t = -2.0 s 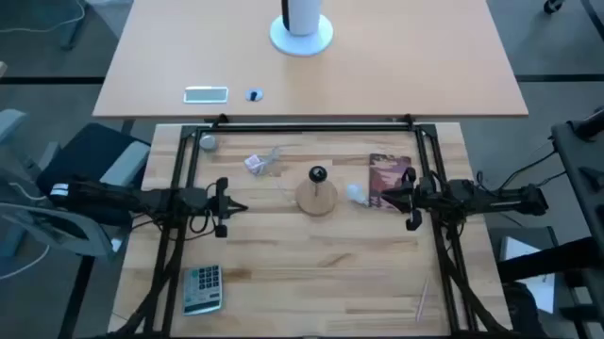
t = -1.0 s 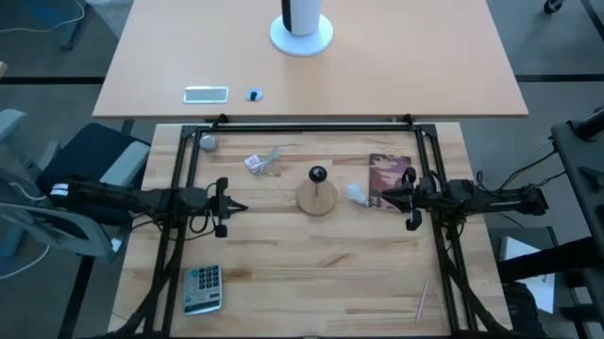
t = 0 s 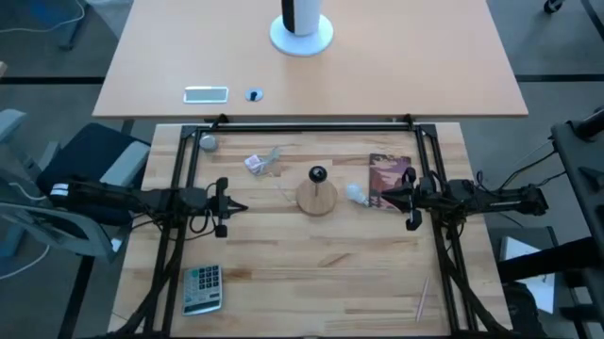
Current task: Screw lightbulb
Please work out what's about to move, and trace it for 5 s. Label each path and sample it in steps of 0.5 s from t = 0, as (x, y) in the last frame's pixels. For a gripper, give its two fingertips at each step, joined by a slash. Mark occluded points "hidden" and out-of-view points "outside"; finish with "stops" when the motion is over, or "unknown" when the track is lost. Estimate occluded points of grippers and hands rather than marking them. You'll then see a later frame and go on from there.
robot's left gripper: (247, 209)/(247, 209) (247, 209)/(247, 209) (247, 209)/(247, 209) (248, 208)/(248, 208) (251, 197)/(251, 197) (242, 172)/(242, 172) (251, 176)/(251, 176) (273, 177)/(273, 177) stops
robot's right gripper: (381, 196)/(381, 193) (381, 196)/(381, 193) (381, 196)/(381, 193) (381, 197)/(381, 192) (388, 189)/(388, 186) (392, 168)/(394, 163) (380, 178)/(385, 170) (362, 195)/(370, 184) (359, 206)/(368, 191) (354, 207)/(362, 192) (352, 205)/(357, 196)

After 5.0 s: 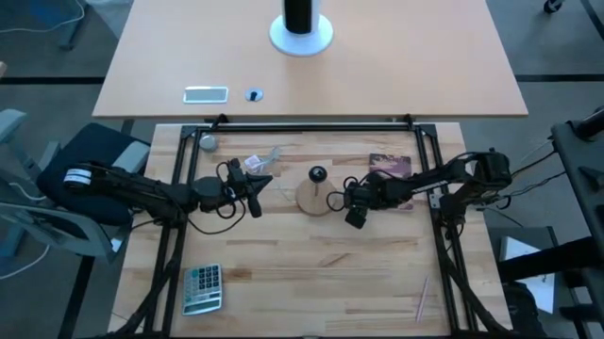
white light bulb: (357, 194) (356, 179) (354, 163) (342, 159) (327, 162) (321, 162) stops
robot's left gripper: (272, 178)/(272, 178) (273, 179)/(273, 179) (272, 172)/(272, 172) (282, 159)/(282, 159) (301, 158)/(301, 158) (314, 164)/(314, 164) (313, 162)/(313, 162) (315, 163)/(315, 163) (314, 162)/(314, 162) (310, 159)/(310, 159) (304, 167)/(304, 167)
robot's right gripper: (352, 205)/(357, 196) (357, 196)/(360, 190) (347, 162)/(350, 156) (331, 165)/(334, 157) (316, 168)/(318, 161) (313, 167)/(316, 160) (312, 169)/(315, 161) (311, 172)/(316, 161) (312, 176)/(319, 162) (323, 177)/(329, 164) (340, 164)/(345, 154)

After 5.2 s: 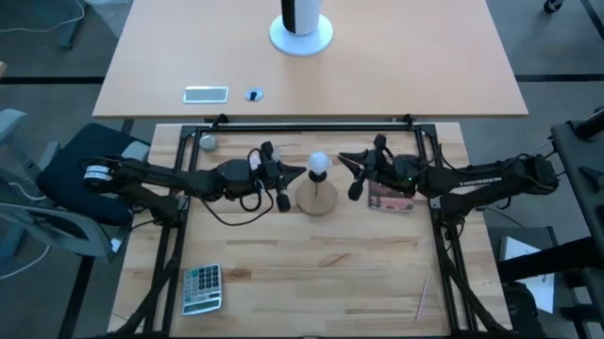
robot's right gripper: (338, 157)/(340, 154) (330, 156)/(330, 156) (329, 161)/(329, 161) (335, 158)/(335, 158) (331, 162)/(331, 162) (334, 162)/(334, 162) (329, 161)/(329, 161) (330, 166)/(330, 166) (331, 160)/(331, 159) (329, 167)/(329, 167) (331, 159)/(331, 159)

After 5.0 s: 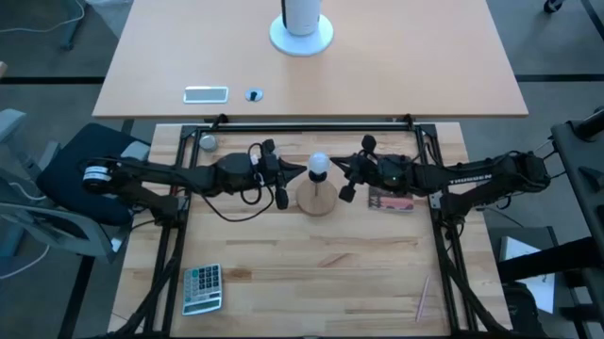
robot's right gripper: (330, 159)/(331, 159) (328, 165)/(328, 165) (332, 163)/(332, 163) (328, 162)/(329, 162) (330, 167)/(330, 167) (331, 159)/(331, 159) (329, 163)/(329, 163) (328, 168)/(328, 168) (328, 171)/(328, 171) (332, 161)/(332, 161) (330, 162)/(330, 162)

